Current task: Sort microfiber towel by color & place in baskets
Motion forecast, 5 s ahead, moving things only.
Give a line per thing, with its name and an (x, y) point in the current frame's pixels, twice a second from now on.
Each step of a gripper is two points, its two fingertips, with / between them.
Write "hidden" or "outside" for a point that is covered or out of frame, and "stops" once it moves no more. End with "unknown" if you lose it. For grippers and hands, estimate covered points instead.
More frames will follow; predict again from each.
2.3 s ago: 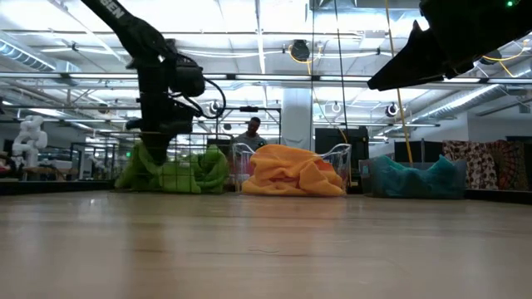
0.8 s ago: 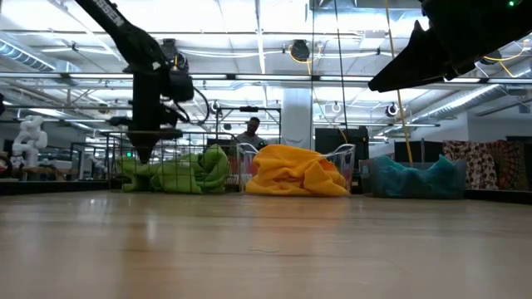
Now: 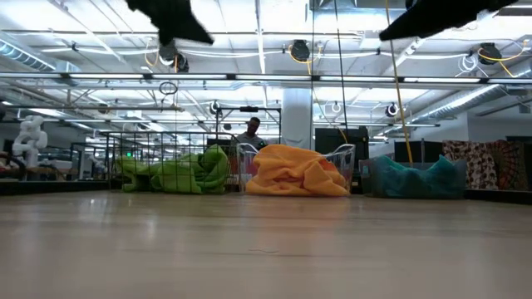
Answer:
robot's left gripper: (211, 45)/(211, 45) (211, 46)/(211, 46) (182, 73)/(181, 73) (171, 92)/(171, 92) (160, 88)/(160, 88) (153, 87)/(153, 87) (146, 84)/(146, 84) (137, 81)/(137, 81) (128, 74)/(128, 74) (127, 72)/(127, 72) (127, 70)/(127, 70)
robot's right gripper: (381, 39)/(381, 39) (430, 44)/(430, 44) (445, 68)/(445, 68) (457, 70)/(457, 70) (469, 68)/(469, 68) (490, 41)/(490, 41) (471, 40)/(471, 40) (457, 48)/(457, 48) (454, 50)/(454, 50) (436, 55)/(436, 55) (436, 57)/(436, 57)

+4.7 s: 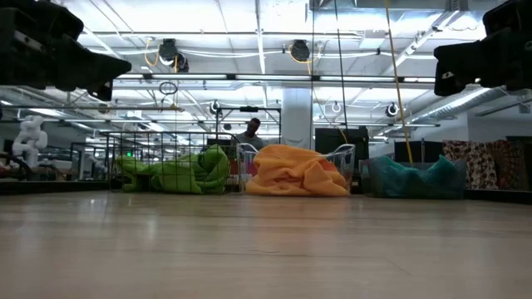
robot's right gripper: (436, 53)/(436, 53) (436, 62)/(436, 62) (421, 77)/(421, 77) stops

